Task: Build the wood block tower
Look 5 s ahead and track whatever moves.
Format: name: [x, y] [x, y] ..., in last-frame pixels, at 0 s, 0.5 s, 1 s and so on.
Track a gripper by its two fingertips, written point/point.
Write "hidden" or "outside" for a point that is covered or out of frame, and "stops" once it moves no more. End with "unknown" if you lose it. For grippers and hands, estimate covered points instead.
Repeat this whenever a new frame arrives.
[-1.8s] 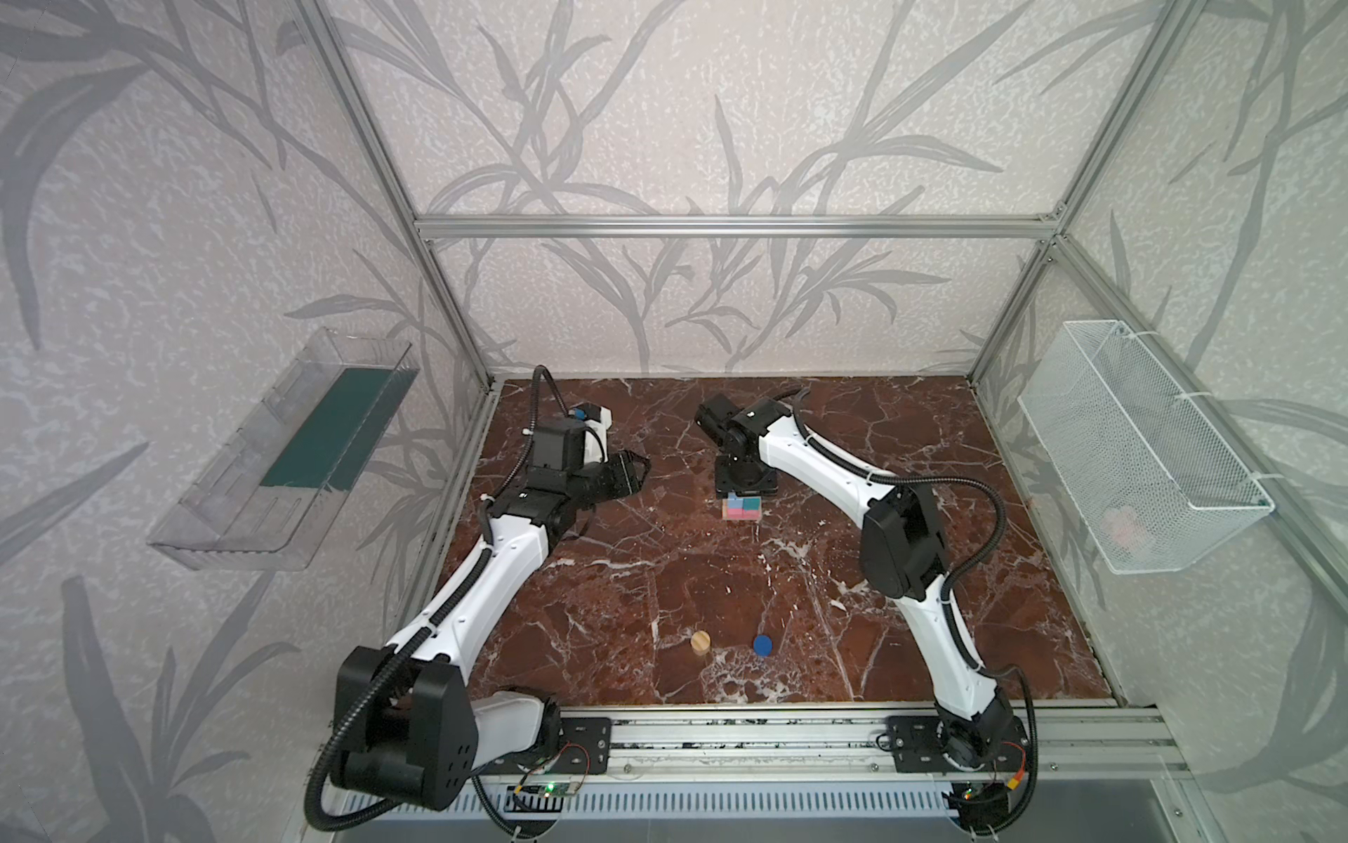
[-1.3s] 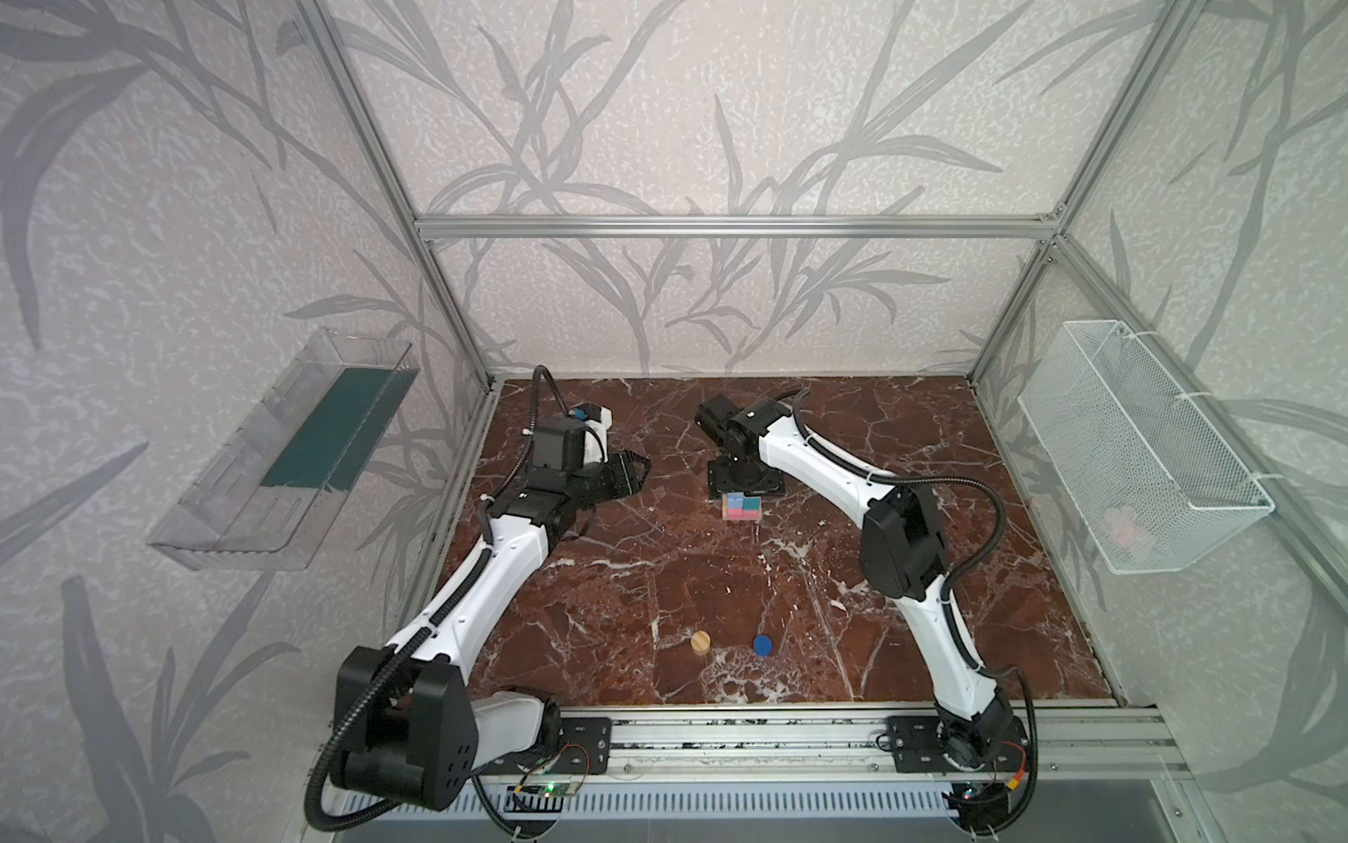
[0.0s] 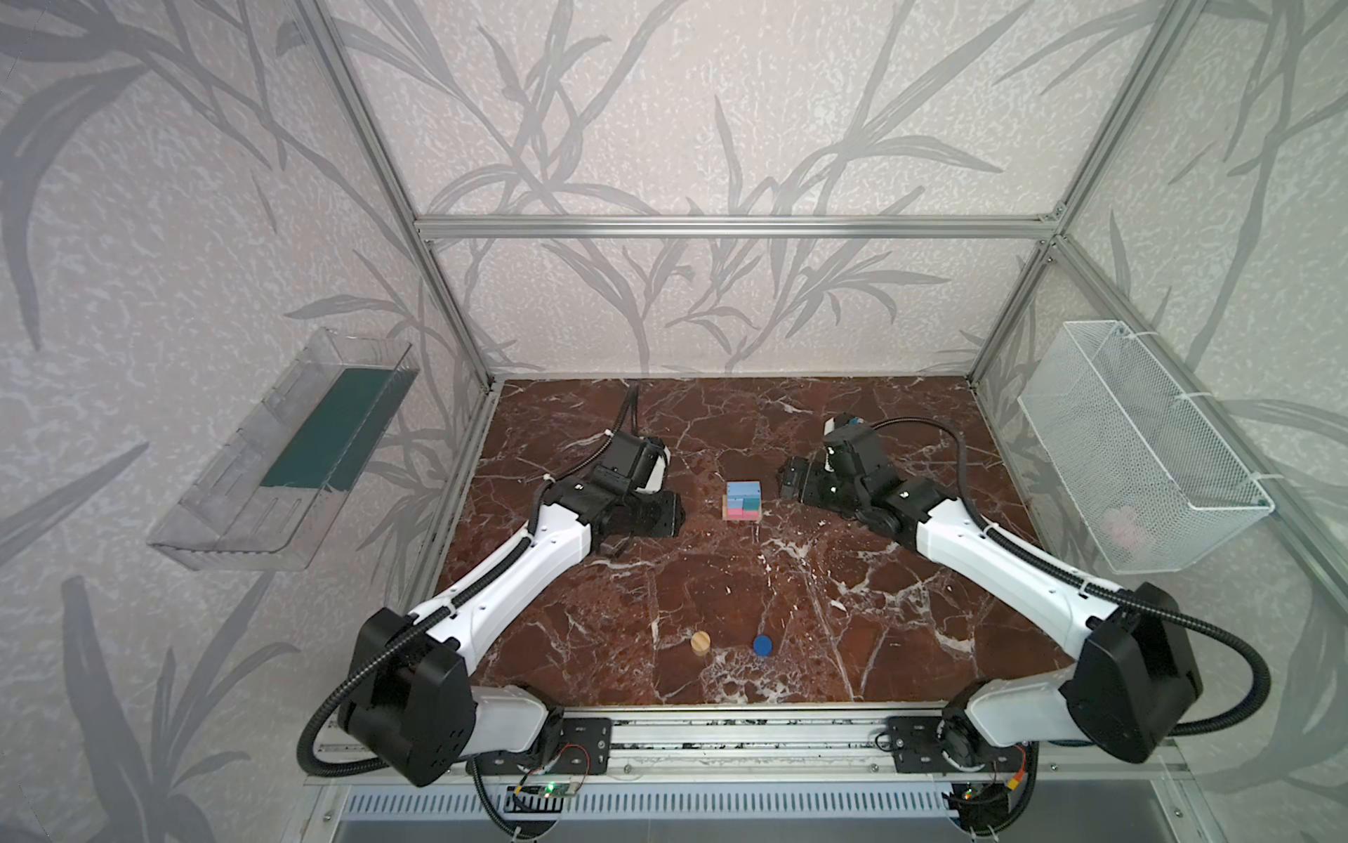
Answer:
robot's left gripper: [666, 515]/[687, 516] [672, 581]/[701, 589] [675, 615]/[711, 624] [683, 637]/[718, 647] [693, 641]/[717, 647] [699, 643]/[717, 648] [701, 645]/[716, 648] [701, 644]/[714, 647] [711, 617]/[724, 619] [711, 560]/[724, 562] [722, 507]/[734, 510]
robot's right gripper: [778, 473]/[826, 486] [790, 475]/[834, 490] [792, 475]/[835, 491] [796, 475]/[839, 491] [801, 477]/[843, 493] [801, 477]/[844, 494] [801, 477]/[843, 494] [799, 477]/[842, 494] [796, 480]/[837, 497] [804, 477]/[844, 495] [811, 479]/[850, 498]

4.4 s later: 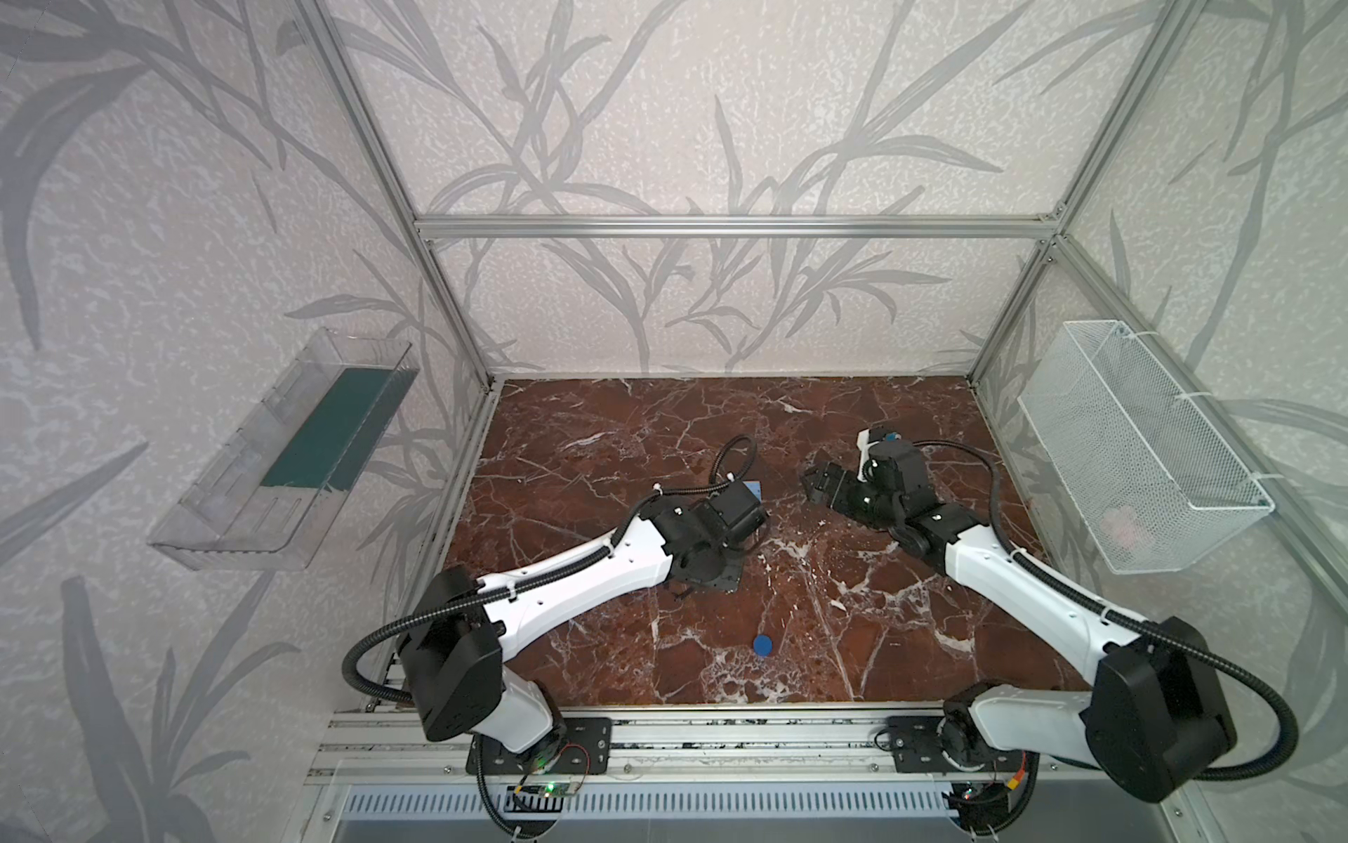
robot's left gripper: [712, 570]/[724, 573] [718, 520]/[730, 523] [740, 474]/[751, 477] stops

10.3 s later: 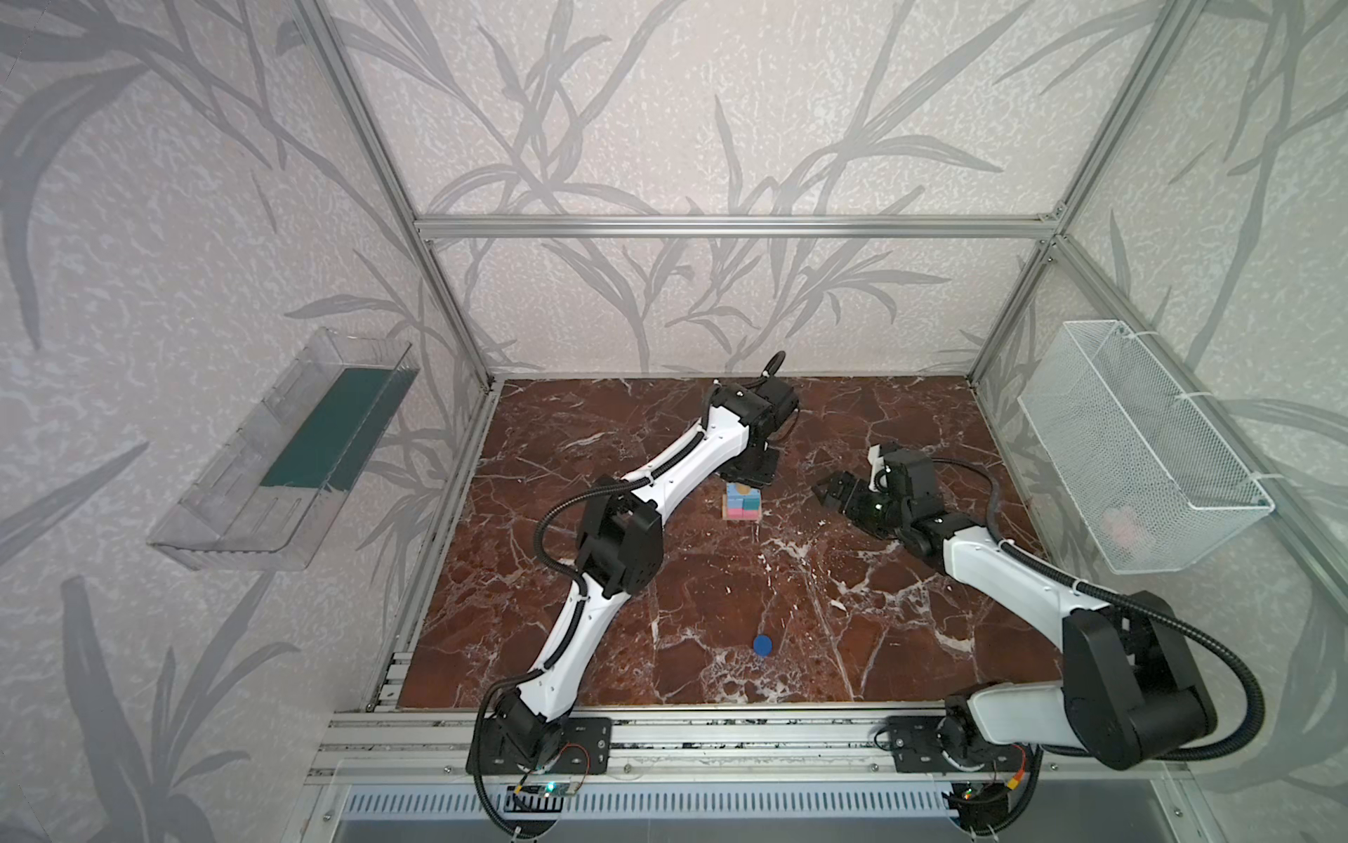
robot's left gripper: [744, 475]/[759, 479] [742, 475]/[761, 480] [745, 466]/[767, 471] [739, 436]/[763, 440] [678, 441]/[707, 442] [637, 461]/[669, 460] [627, 455]/[660, 453] stops
robot's right gripper: [814, 487]/[847, 508] [813, 487]/[846, 508] [813, 487]/[846, 508] [815, 487]/[846, 508] [794, 492]/[832, 501] [781, 573]/[826, 563] [766, 633]/[807, 614] [744, 651]/[783, 630] [744, 656]/[778, 638] stops

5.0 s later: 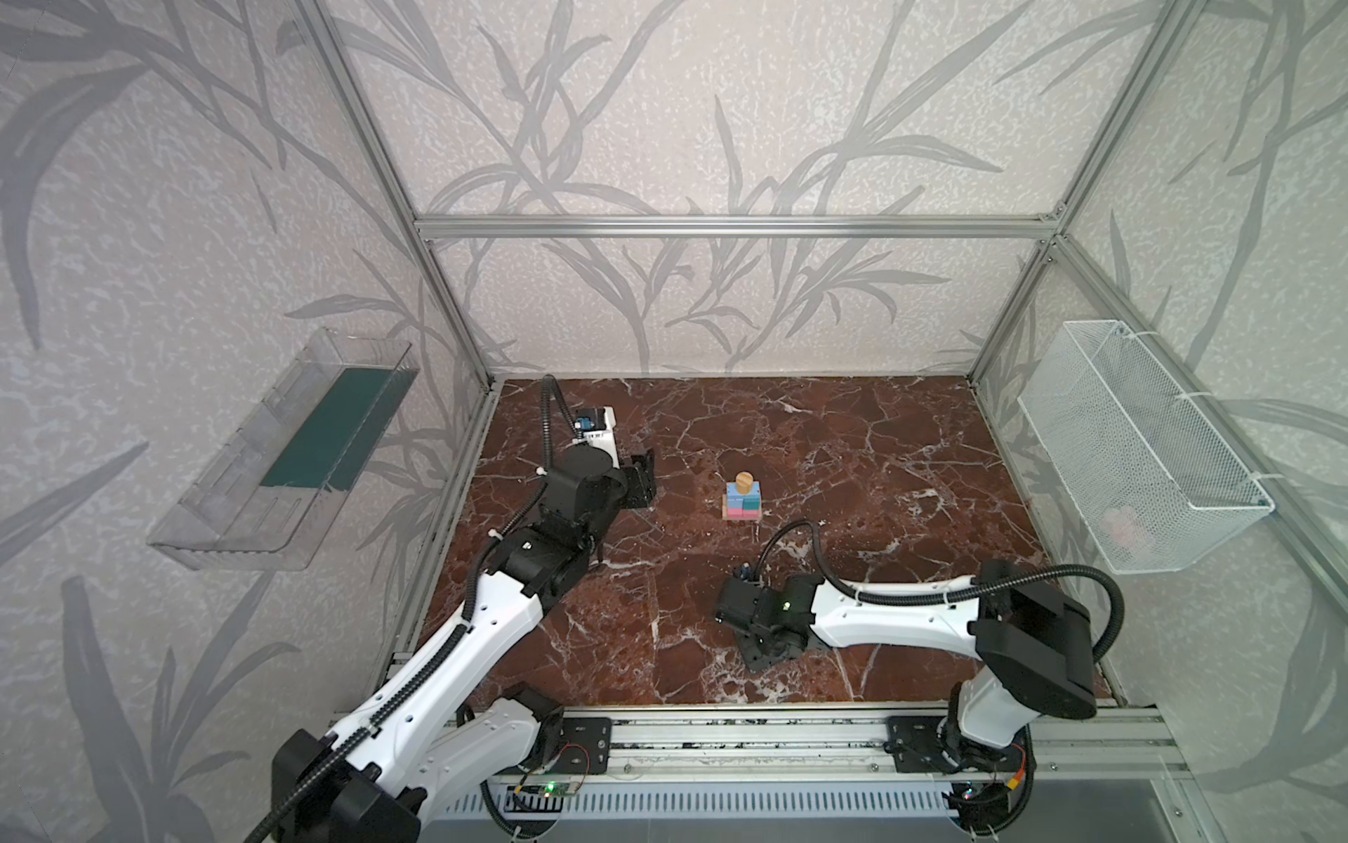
robot's left gripper: [619, 454]/[651, 451] [619, 454]/[652, 451] [619, 454]/[651, 451] [620, 454]/[652, 451] [619, 454]/[651, 451] [618, 454]/[650, 451] [614, 454]/[646, 451] [603, 457]/[634, 452] [597, 460]/[628, 454] stops
robot's right gripper: [748, 652]/[777, 640] [751, 651]/[774, 641] [752, 650]/[774, 641] [753, 651]/[772, 643] [755, 650]/[771, 644] [760, 627]/[776, 621] [764, 569]/[780, 563] [749, 516]/[765, 510] [748, 501]/[762, 494] [748, 490]/[762, 483] [742, 480]/[755, 473]

